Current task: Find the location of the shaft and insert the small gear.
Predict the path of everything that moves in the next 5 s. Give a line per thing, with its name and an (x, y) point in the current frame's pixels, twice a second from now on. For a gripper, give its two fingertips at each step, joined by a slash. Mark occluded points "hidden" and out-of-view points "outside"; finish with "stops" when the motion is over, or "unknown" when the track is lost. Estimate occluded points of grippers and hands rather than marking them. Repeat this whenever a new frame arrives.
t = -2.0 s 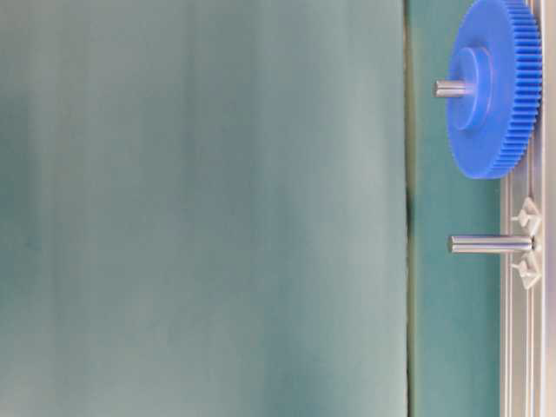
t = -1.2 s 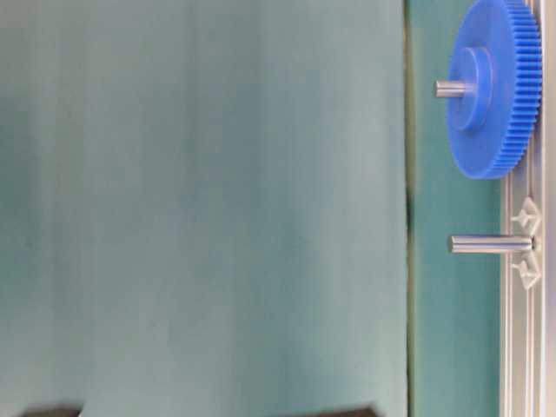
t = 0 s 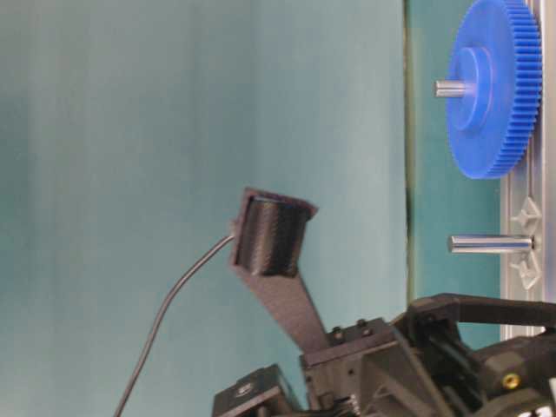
small blue gear: hidden hidden hidden hidden (401, 293) (417, 277) (443, 250) (447, 243) stops
black robot gripper: outside outside outside outside (398, 304)/(382, 282) (415, 286)/(397, 267) (442, 255)/(422, 243) (447, 246)/(427, 235) (447, 245)/(427, 235) (424, 228)/(411, 225) (306, 208)/(298, 207)

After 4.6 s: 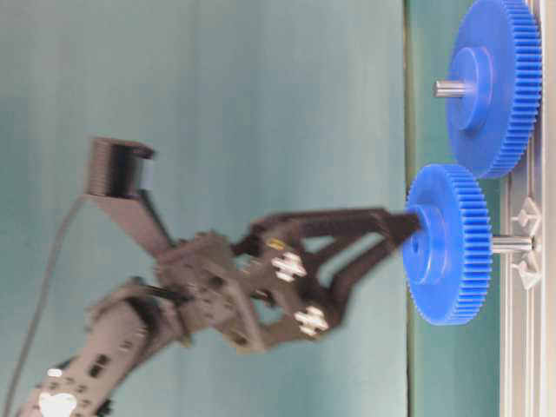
small blue gear: (447, 244) (447, 244) (447, 244) (480, 244) (505, 244) (510, 244) stops
black robot gripper: (419, 223)/(407, 222) (277, 204)/(270, 203) (327, 231)/(320, 230) (405, 248)/(399, 246) (380, 258)/(373, 256) (307, 274)/(300, 271) (270, 320)/(263, 315) (256, 355)/(249, 350) (246, 386)/(238, 380) (236, 410)/(227, 403) (240, 415)/(231, 413)

